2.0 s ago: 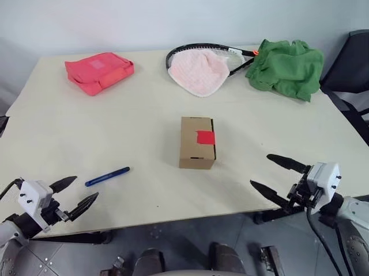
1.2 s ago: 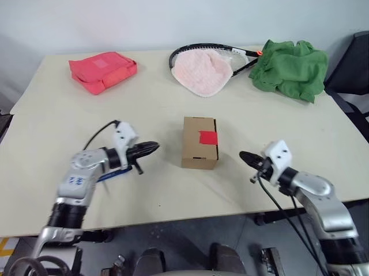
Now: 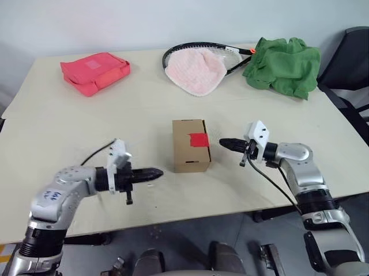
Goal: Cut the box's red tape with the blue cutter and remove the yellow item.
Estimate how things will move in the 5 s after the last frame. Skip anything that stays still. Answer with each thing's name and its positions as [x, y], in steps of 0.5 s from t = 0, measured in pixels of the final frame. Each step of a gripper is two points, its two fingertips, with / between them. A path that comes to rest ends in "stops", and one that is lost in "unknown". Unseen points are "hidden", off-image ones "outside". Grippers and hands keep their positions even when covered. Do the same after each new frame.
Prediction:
cardboard box with red tape: [191, 146] [191, 148] [190, 154] [190, 159] [189, 165] [192, 165] [193, 165] [195, 166] [198, 166] stops
blue cutter: hidden hidden hidden hidden [102, 180] [105, 178] [106, 176] [108, 174] [136, 196] [163, 207] [175, 206]
left gripper: [163, 171]/[163, 173] [173, 159]/[173, 161] [161, 161]/[162, 164] [136, 161]/[138, 165] [111, 161]/[114, 167] [92, 168]/[96, 176] [96, 171]/[99, 178] [100, 174]/[101, 179] [130, 193]/[126, 201] [156, 203]/[155, 211] [167, 203]/[167, 210]
right gripper: [220, 140]/[219, 143] [205, 133]/[205, 135] [208, 134]/[207, 139] [221, 137]/[220, 146] [234, 140]/[232, 153] [230, 151]/[226, 178] [229, 156]/[224, 191] [228, 160]/[221, 203] [239, 169]/[232, 208] [232, 182]/[228, 215] [221, 191]/[219, 210]

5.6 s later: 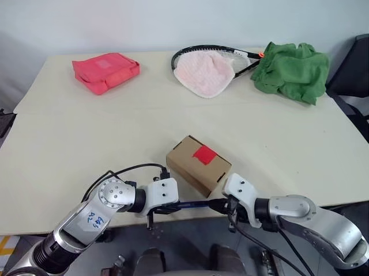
blue cutter: [189, 205] [188, 205] [188, 205] [186, 204] [187, 198] [200, 186] [213, 174] [214, 174] [214, 173] [214, 172] [252, 178]
left gripper: [180, 204]/[181, 209] [180, 204]/[181, 209] [180, 204]/[181, 209] [180, 202]/[181, 208] [178, 192]/[176, 201] [196, 181]/[195, 190] [214, 170]/[213, 179] [215, 169]/[213, 178] [216, 169]/[214, 178] [212, 168]/[210, 177] [178, 151]/[178, 180]
right gripper: [208, 202]/[208, 205] [204, 203]/[204, 205] [199, 203]/[199, 206] [198, 204]/[197, 208] [240, 201]/[238, 216] [233, 185]/[227, 198] [227, 169]/[217, 179] [228, 172]/[220, 182] [225, 171]/[217, 180] [219, 172]/[214, 178] [258, 177]/[256, 183]

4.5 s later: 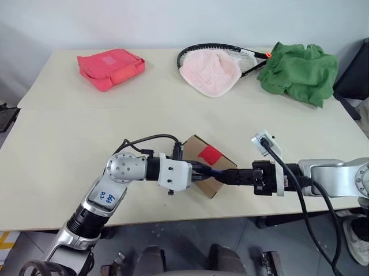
blue cutter: [214, 172] [252, 178] [299, 157] [249, 147] [232, 143] [227, 144] [223, 144] [223, 140] [223, 138] [223, 140] [221, 135]
left gripper: [212, 168]/[210, 177] [178, 151]/[178, 180] [181, 140]/[182, 143] [194, 152]/[194, 154] [196, 154]/[196, 156] [196, 155]/[196, 157] [195, 156]/[195, 158] stops
right gripper: [219, 172]/[214, 178] [258, 177]/[256, 183] [303, 158]/[299, 164] [248, 145]/[245, 151] [231, 141]/[228, 147] [227, 142]/[224, 148] [223, 143]/[220, 148] [223, 138]/[220, 144] [222, 136]/[220, 141] [222, 139]/[220, 144] [221, 133]/[218, 139]

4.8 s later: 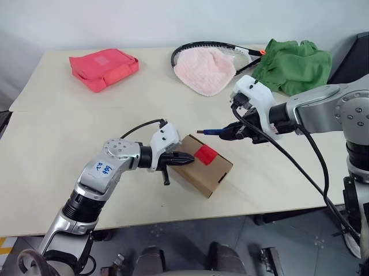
blue cutter: [221, 132] [221, 138] [221, 140] [222, 139] [223, 138] [224, 138] [222, 140] [223, 141] [226, 146] [227, 147] [233, 151]
right gripper: [221, 131]/[219, 136] [221, 137]/[218, 142] [221, 139]/[219, 144] [222, 138]/[219, 143] [223, 137]/[220, 142] [224, 136]/[221, 142] [222, 138]/[220, 144] [224, 140]/[221, 145] [228, 144]/[225, 150] [228, 145]/[225, 151] [234, 150]/[231, 156]

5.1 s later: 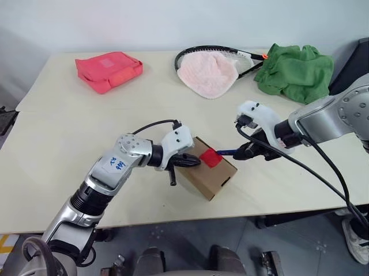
blue cutter: [234, 152] [243, 160] [253, 168] [284, 151] [298, 148] [293, 159] stops
left gripper: [201, 161]/[201, 163] [202, 161]/[202, 164] [203, 162]/[203, 164] [200, 161]/[200, 163] [186, 160]/[186, 163] [164, 162]/[164, 165] [170, 166]/[170, 168] [177, 169]/[177, 172] [179, 175]/[179, 177] [180, 176]/[180, 178] [177, 176]/[177, 178]
right gripper: [235, 151]/[233, 157] [246, 161]/[243, 168] [257, 171]/[253, 179] [287, 155]/[281, 161] [302, 146]/[293, 154] [293, 146]/[281, 159] [259, 158]/[253, 167] [225, 171]/[224, 174] [219, 167]/[219, 170] [216, 161]/[216, 164] [214, 154]/[214, 157]

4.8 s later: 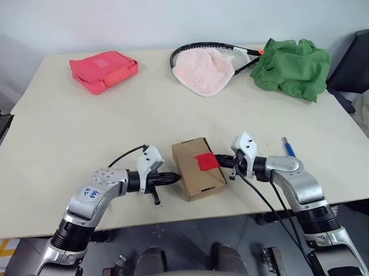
left gripper: [180, 176]/[180, 178] [172, 175]/[172, 177] [184, 166]/[184, 169] [194, 162]/[194, 165] [198, 163]/[198, 165] [199, 163]/[199, 166] [201, 164]/[201, 166] [203, 164]/[203, 167] [203, 164]/[203, 167] [201, 165]/[201, 167] [199, 165]/[199, 167]
right gripper: [213, 157]/[213, 160] [216, 150]/[216, 153] [231, 154]/[229, 158] [233, 156]/[230, 161] [223, 157]/[221, 160] [219, 159]/[217, 162] [218, 161]/[216, 163] [225, 162]/[223, 165] [229, 159]/[227, 161] [223, 161]/[222, 164] [217, 164]/[216, 166]

